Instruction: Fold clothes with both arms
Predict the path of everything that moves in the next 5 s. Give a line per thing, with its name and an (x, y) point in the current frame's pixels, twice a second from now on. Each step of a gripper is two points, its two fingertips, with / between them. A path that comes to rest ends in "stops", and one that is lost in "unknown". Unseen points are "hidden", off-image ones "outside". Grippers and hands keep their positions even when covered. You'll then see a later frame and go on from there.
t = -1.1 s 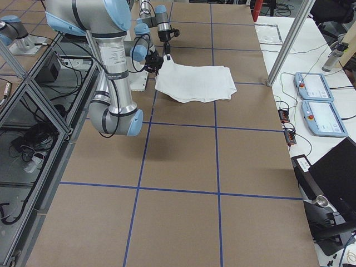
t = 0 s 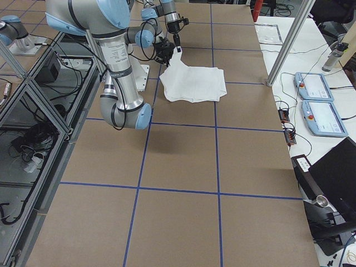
white cloth: (192, 82) (197, 83) (201, 84) (204, 84) stops
robot's left gripper: (180, 53)/(180, 53) (196, 54)/(196, 54) (206, 60)/(206, 60) (213, 66)/(213, 67) (217, 67)/(217, 68) (218, 61)/(219, 66) (218, 58)/(218, 63) (222, 50)/(220, 56) (224, 46)/(221, 50) stops
robot's right gripper: (169, 67)/(168, 67) (189, 68)/(189, 69) (205, 76)/(205, 77) (214, 83)/(213, 83) (216, 85)/(216, 85) (219, 78)/(213, 85) (217, 75)/(212, 84) (215, 72)/(211, 80) (215, 75)/(214, 81) (222, 79)/(220, 85) (235, 79)/(233, 85)

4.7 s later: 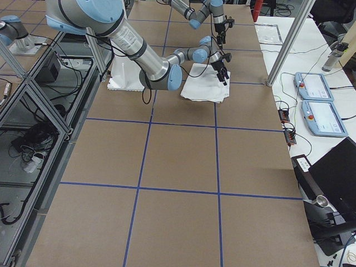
robot's left gripper: (224, 45)/(221, 49) (223, 43)/(220, 48) (222, 38)/(219, 42) (220, 20)/(216, 26) (214, 2)/(209, 7) outside outside outside outside outside outside
robot's right gripper: (227, 79)/(225, 85) (237, 78)/(235, 84) (235, 78)/(235, 85) (232, 86)/(236, 95) (219, 110)/(225, 122) (197, 143)/(203, 160) (180, 163)/(183, 183) (181, 169)/(182, 189) stops

